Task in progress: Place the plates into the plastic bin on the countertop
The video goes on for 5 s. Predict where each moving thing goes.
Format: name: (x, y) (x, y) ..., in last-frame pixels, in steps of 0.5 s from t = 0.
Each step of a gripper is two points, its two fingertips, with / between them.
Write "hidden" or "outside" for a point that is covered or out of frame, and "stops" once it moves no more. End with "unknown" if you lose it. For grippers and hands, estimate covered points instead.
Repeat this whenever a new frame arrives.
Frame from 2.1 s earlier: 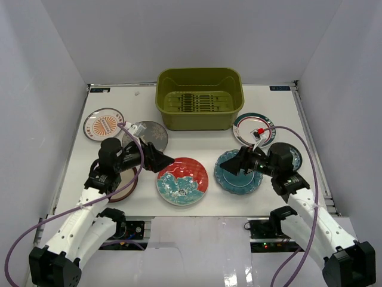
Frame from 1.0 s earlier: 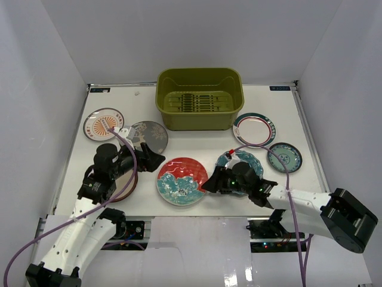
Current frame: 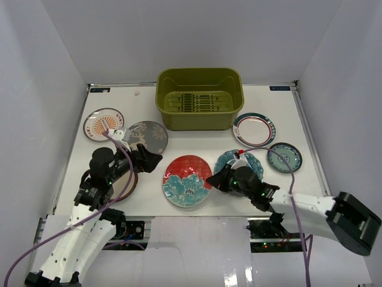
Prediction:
red plate with teal flower: (187, 181) (194, 114) (196, 86) (197, 101) (200, 104) stops
teal scalloped plate: (239, 172) (239, 172) (239, 172) (239, 172) (239, 172) (239, 172) (235, 173) (217, 173) (209, 168) (207, 148) (199, 108)
robot's left gripper: (146, 153)/(161, 155) (142, 153)/(158, 154) (158, 159)/(171, 161) (176, 172)/(187, 171) (198, 175)/(210, 175) (212, 170)/(222, 170) (222, 166)/(222, 166) (196, 169)/(196, 169) (191, 162)/(191, 162) (181, 150)/(191, 150) (146, 142)/(165, 144)
robot's right gripper: (207, 179)/(207, 179) (219, 100)/(220, 100) (212, 86)/(213, 86) (210, 99)/(214, 100) (205, 93)/(220, 95) (210, 89)/(224, 89) (222, 140)/(232, 139) (228, 162)/(240, 163) (223, 166)/(233, 168) (223, 159)/(224, 159) (214, 98)/(215, 98)

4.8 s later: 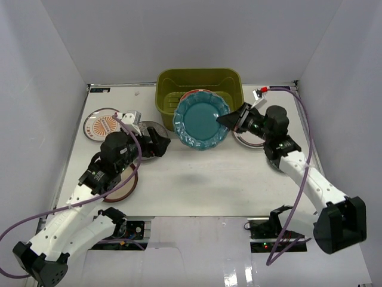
teal scalloped plate: (202, 120) (194, 87) (196, 98) (200, 101) (204, 103) stops
grey reindeer plate: (145, 141) (145, 141) (145, 141) (145, 141) (145, 141) (145, 141) (149, 143) (165, 147) (196, 81) (200, 87) (198, 99)
robot's left gripper: (151, 137)/(169, 139) (144, 146)/(163, 149) (144, 146)/(163, 148) (142, 146)/(161, 148) (134, 143)/(154, 143) (129, 143)/(149, 142) (129, 143)/(149, 142) (126, 142)/(146, 141) (127, 142)/(148, 141) stops
robot's right gripper: (218, 117)/(219, 117) (205, 85)/(206, 86) (203, 92)/(211, 96) (207, 88)/(223, 90) (200, 119)/(201, 119) (166, 147)/(172, 151) (161, 147)/(161, 147) (185, 153)/(185, 153) (217, 80)/(217, 80) (216, 90)/(216, 90) (211, 89)/(222, 92)

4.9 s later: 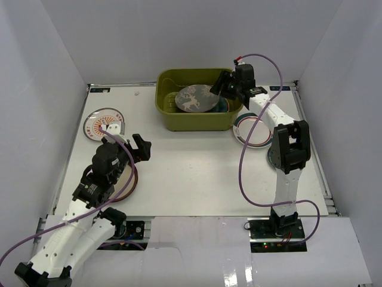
grey reindeer plate: (197, 99) (203, 101) (206, 102) (206, 102) (206, 102) (206, 102) (206, 102) (206, 102) hidden hidden hidden
cream plate with dark red rim: (114, 180) (114, 180) (114, 180) (116, 180) (151, 179) (193, 91) (199, 97) (202, 99) (206, 102) stops
robot's left gripper: (130, 143)/(150, 142) (127, 142)/(147, 141) (116, 141)/(136, 136) (114, 141)/(135, 136) (114, 141)/(134, 137) (118, 141)/(138, 137) (122, 142)/(142, 138) (134, 145)/(152, 140) (138, 143)/(155, 135) (110, 144)/(121, 130) (101, 149)/(105, 135)
robot's right gripper: (211, 90)/(221, 93) (206, 93)/(219, 95) (153, 172)/(163, 171) (129, 180)/(133, 179) (167, 168)/(167, 168) (218, 83)/(218, 83) (220, 86)/(220, 86) (216, 91)/(220, 93) (212, 82)/(226, 86) (205, 90)/(210, 90) (191, 143)/(195, 141)

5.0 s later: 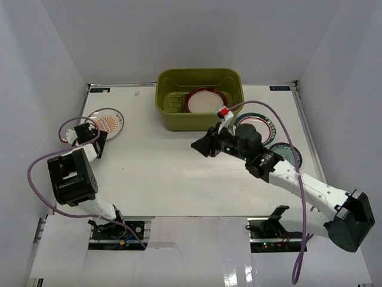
white plate with orange sunburst: (104, 124) (108, 120) (122, 105) (160, 120) (177, 124) (204, 83) (203, 94) (205, 100) stops
robot's left gripper: (101, 149)/(105, 135) (101, 133)/(101, 133) (107, 123)/(107, 123) (142, 130)/(142, 130) (155, 135)/(165, 132) (158, 130)/(173, 136) (168, 139)/(181, 144) (191, 155)/(204, 157) (188, 144)/(202, 152) (168, 147)/(185, 155) (164, 145)/(181, 153)
robot's right gripper: (191, 144)/(195, 141) (194, 151)/(200, 146) (178, 146)/(191, 137) (175, 124)/(189, 118) (193, 113)/(193, 113) (219, 77)/(220, 77) (210, 87)/(221, 91) (220, 91)/(232, 91) (279, 121)/(284, 126) (275, 125)/(279, 130) (275, 126)/(275, 126)

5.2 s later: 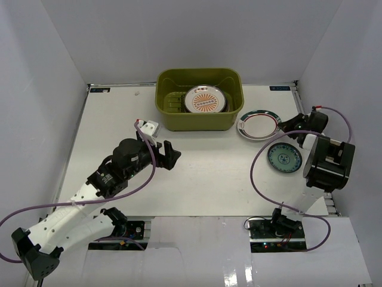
white plate with green and red rim: (260, 125) (237, 91) (206, 89) (201, 99) stops
small blue patterned plate: (285, 158) (285, 158) (285, 158) (285, 158) (285, 158) (285, 158) (285, 158) (271, 164) (231, 173) (210, 158) (213, 162)
robot's left gripper: (162, 144)/(180, 152) (162, 144)/(180, 152) (162, 144)/(180, 152) (169, 150)/(186, 156) (197, 169)/(213, 173) (242, 176)/(256, 178) (264, 162)/(274, 162) (266, 157)/(266, 157) (213, 166)/(213, 166) (192, 157)/(192, 157) (196, 159)/(196, 159)
robot's right gripper: (280, 124)/(280, 124) (286, 87)/(286, 87) (219, 84)/(219, 84) (216, 89)/(224, 92) (234, 91)/(240, 92) (259, 121)/(263, 121) (254, 137)/(258, 136) (252, 140)/(257, 139) (242, 150)/(255, 148) (229, 166)/(239, 164) (228, 162)/(236, 161)

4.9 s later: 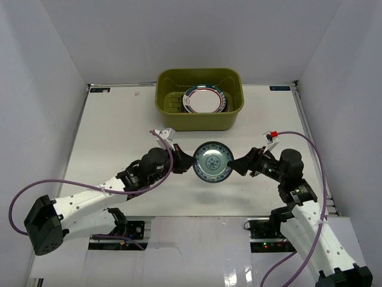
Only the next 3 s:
small blue patterned plate: (213, 162) (214, 162) (213, 148) (209, 98) (206, 93) (204, 101) (203, 103)
robot's left gripper: (195, 159)/(195, 159) (197, 160)/(197, 160) (177, 146)/(194, 149) (142, 147)/(164, 148) (137, 147)/(159, 148) (136, 147)/(159, 147) (138, 140)/(160, 140)
robot's right gripper: (228, 162)/(236, 161) (228, 158)/(231, 158) (227, 144)/(227, 144) (225, 91)/(225, 91) (215, 92)/(215, 92) (212, 88)/(228, 90) (236, 133)/(252, 131)

